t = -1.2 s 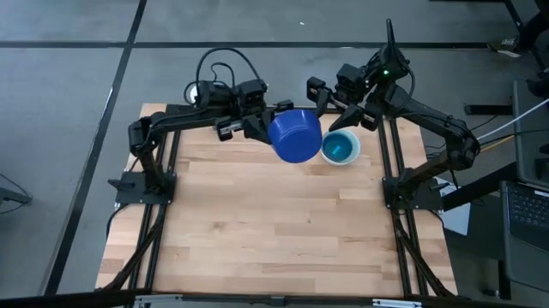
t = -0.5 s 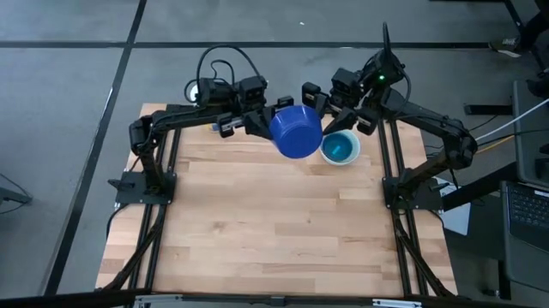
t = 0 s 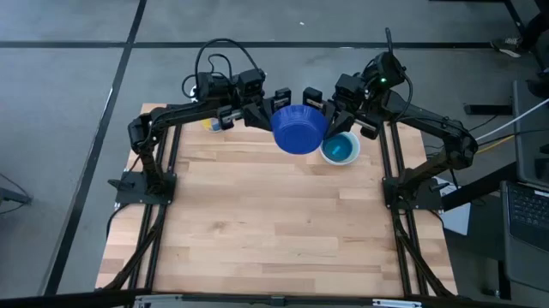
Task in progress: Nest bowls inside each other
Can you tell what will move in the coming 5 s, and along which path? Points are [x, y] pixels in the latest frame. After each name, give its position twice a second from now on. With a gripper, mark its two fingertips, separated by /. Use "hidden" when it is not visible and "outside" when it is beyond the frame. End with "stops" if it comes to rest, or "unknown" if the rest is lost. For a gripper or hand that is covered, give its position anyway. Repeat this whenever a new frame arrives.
dark blue bowl: [298, 129] [318, 113] [331, 109] [332, 124] [340, 136] [341, 138] [337, 139] [340, 142] [338, 146] stops
robot's left gripper: [274, 130]/[273, 130] [279, 105]/[268, 108] [277, 95]/[269, 97] [273, 121]/[271, 121] [270, 122]/[269, 122] [270, 123]/[269, 123] [270, 123]/[269, 123] [270, 123]/[269, 123] [270, 123]/[269, 123] [270, 123]/[269, 123] [254, 93]/[253, 94]
robot's right gripper: [322, 136]/[321, 136] [329, 133]/[329, 133] [331, 119]/[331, 119] [312, 137]/[312, 137] [337, 145]/[337, 145] [335, 151]/[335, 151] [332, 148]/[333, 148] [335, 152]/[335, 152] [333, 159]/[334, 158] [334, 157]/[339, 148] [321, 99]/[328, 91]

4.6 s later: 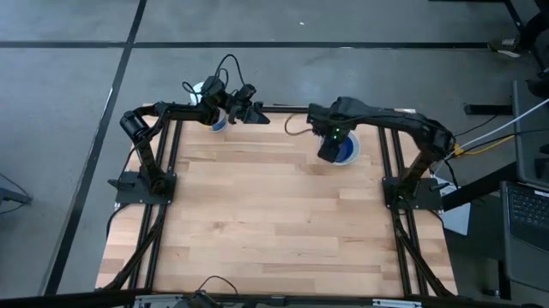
robot's left gripper: [270, 123]/[269, 123] [235, 78]/[234, 79] [149, 95]/[148, 97] [110, 173]/[108, 176] [88, 186]/[87, 188] [118, 189]/[118, 191] [171, 161]/[171, 163] [182, 139]/[182, 141] [216, 145]/[216, 146] [218, 148]/[219, 150] unknown
robot's right gripper: [333, 152]/[338, 142] [337, 85]/[343, 77] [458, 110]/[459, 101] [521, 140]/[521, 133] [458, 150]/[460, 145] [421, 154]/[423, 145] [368, 149]/[369, 142] [348, 151]/[349, 147] [346, 156]/[347, 152] [342, 156]/[343, 152] unknown

